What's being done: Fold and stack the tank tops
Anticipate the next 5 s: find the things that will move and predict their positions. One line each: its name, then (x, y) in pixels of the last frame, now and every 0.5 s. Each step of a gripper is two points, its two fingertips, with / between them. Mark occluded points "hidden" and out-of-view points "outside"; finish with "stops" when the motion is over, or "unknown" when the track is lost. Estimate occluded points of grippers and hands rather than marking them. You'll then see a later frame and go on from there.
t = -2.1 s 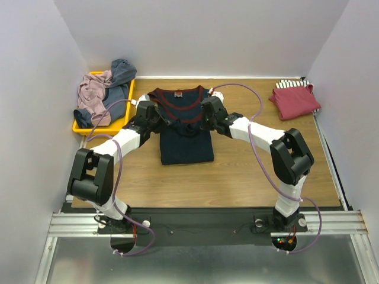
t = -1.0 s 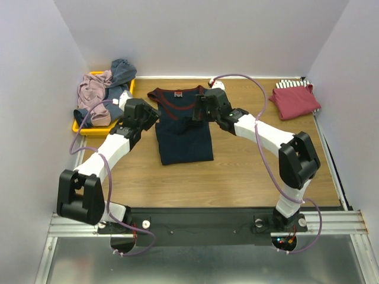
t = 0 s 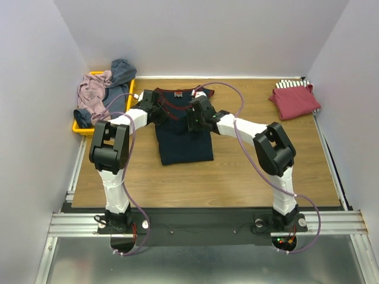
robot's left gripper: (167, 119)/(168, 119) (162, 105)/(166, 101) (180, 122)/(180, 122) (179, 120)/(179, 120) (180, 119)/(180, 119) (183, 118)/(183, 118) (184, 116)/(186, 114) (164, 144)/(171, 139) (167, 172)/(173, 167) (166, 171)/(172, 165) (162, 166)/(168, 160)
robot's right gripper: (189, 126)/(197, 125) (195, 115)/(206, 114) (196, 115)/(208, 114) (198, 118)/(206, 118) (198, 121)/(202, 121) (205, 118)/(205, 118) (211, 120)/(211, 120) (209, 119)/(224, 121) (219, 153)/(233, 156) (212, 153)/(224, 157) (211, 153)/(219, 156)

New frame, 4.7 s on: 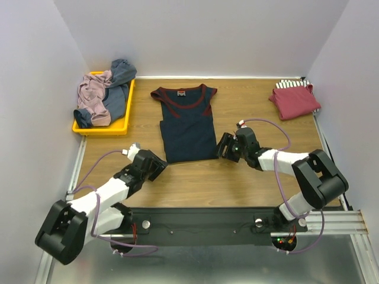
navy tank top with maroon trim: (188, 123) (188, 123) (188, 123) (188, 126) (193, 143) (197, 162) (196, 156) (189, 141) (188, 135) (187, 125) (187, 120)
robot's left gripper: (160, 170)/(166, 163) (163, 165)/(169, 159) (166, 162)/(169, 159) (167, 162)/(167, 162) (174, 175)/(174, 175) (176, 187)/(176, 187) (168, 168)/(168, 168) (166, 131)/(166, 131) (171, 108)/(171, 108) (172, 101)/(172, 101) (170, 97)/(170, 97)
robot's right gripper: (211, 153)/(221, 157) (211, 153)/(219, 157) (210, 153)/(217, 156) (214, 158)/(214, 158) (215, 176)/(215, 176) (210, 205)/(210, 205) (196, 183)/(196, 183) (207, 155)/(207, 155) (213, 130)/(213, 130) (211, 116)/(212, 116) (207, 98)/(207, 98)

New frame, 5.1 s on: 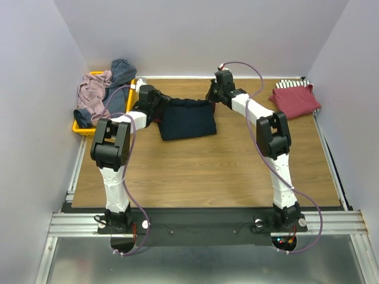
navy tank top with maroon trim: (187, 119) (182, 120) (177, 122) (172, 123) (172, 122) (172, 122) (172, 120) (200, 118) (205, 118) stops
robot's left gripper: (169, 98)/(169, 98) (157, 101)/(157, 101) (150, 107)/(150, 107) (144, 113)/(146, 108) (150, 96)/(154, 92) (168, 100)/(172, 98) (166, 102)/(171, 100) (175, 110)/(180, 109) (157, 126)/(160, 123) (166, 143)/(169, 140) (171, 142)/(173, 140)
robot's right gripper: (205, 97)/(205, 97) (199, 96)/(199, 96) (187, 98)/(188, 98) (182, 101)/(195, 100) (199, 104)/(213, 105) (196, 124)/(207, 128) (198, 120)/(201, 121) (228, 118)/(232, 117) (215, 108)/(229, 108) (175, 118)/(188, 117) (179, 113)/(190, 113)

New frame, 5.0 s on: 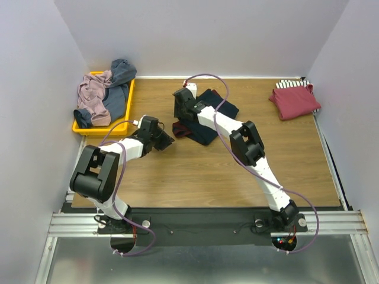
navy tank top with maroon trim: (205, 118) (205, 118) (207, 121) (209, 127) (216, 130) (220, 132) stops
robot's left gripper: (171, 142)/(173, 140) (171, 141)/(174, 137) (173, 136)/(176, 133) (168, 149)/(175, 146) (184, 161)/(194, 161) (209, 161)/(218, 166) (216, 161)/(224, 168) (216, 161)/(222, 166) (217, 159)/(217, 159) (215, 154)/(215, 154) (208, 150)/(208, 150)
robot's right gripper: (179, 113)/(190, 113) (185, 114)/(186, 114) (187, 111)/(188, 111) (189, 121)/(190, 121) (203, 139)/(204, 139) (204, 138)/(205, 138) (203, 136)/(204, 136) (203, 136)/(204, 136) (203, 136)/(204, 136) (204, 133)/(205, 133) (206, 126)/(208, 126)

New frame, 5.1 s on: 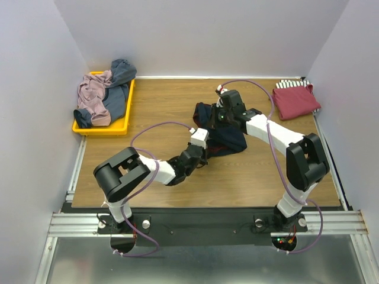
robot's left gripper: (208, 149)/(208, 149) (205, 144)/(205, 144) (202, 143)/(202, 143) (202, 143)/(202, 143) (194, 142)/(197, 141) (194, 128)/(194, 128) (197, 146)/(197, 146) (196, 144)/(196, 144) (197, 145)/(197, 145) (198, 145)/(198, 145) (198, 147)/(200, 146)
robot's right gripper: (207, 125)/(208, 125) (208, 124)/(209, 124) (208, 124)/(209, 124) (207, 134)/(208, 134) (197, 135)/(209, 137) (217, 121)/(228, 124) (224, 150)/(232, 152) (231, 126)/(245, 132) (226, 120)/(236, 124) (227, 123)/(234, 126) (229, 127)/(230, 127)

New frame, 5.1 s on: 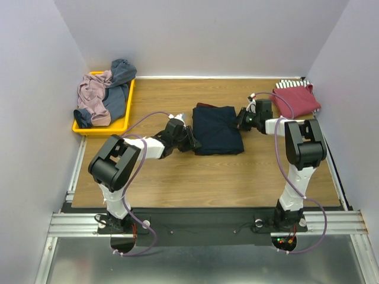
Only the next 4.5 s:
navy tank top with maroon trim: (217, 130) (235, 117) (255, 104) (271, 99) (281, 97) (283, 100) (285, 103) stops
robot's left gripper: (196, 147)/(201, 145) (192, 137)/(198, 135) (186, 135)/(193, 134) (188, 134)/(195, 133) (188, 135)/(195, 134) (189, 136)/(196, 135) (191, 137)/(197, 136) (192, 135)/(198, 134) (186, 126)/(193, 125) (180, 134)/(186, 132)
robot's right gripper: (231, 127)/(231, 127) (251, 112)/(252, 112) (271, 93)/(272, 93) (287, 83)/(288, 84) (295, 83)/(296, 83) (304, 93)/(304, 93) (298, 101)/(314, 107) (287, 97)/(305, 105) (219, 129)/(237, 131) (219, 133)/(236, 136)

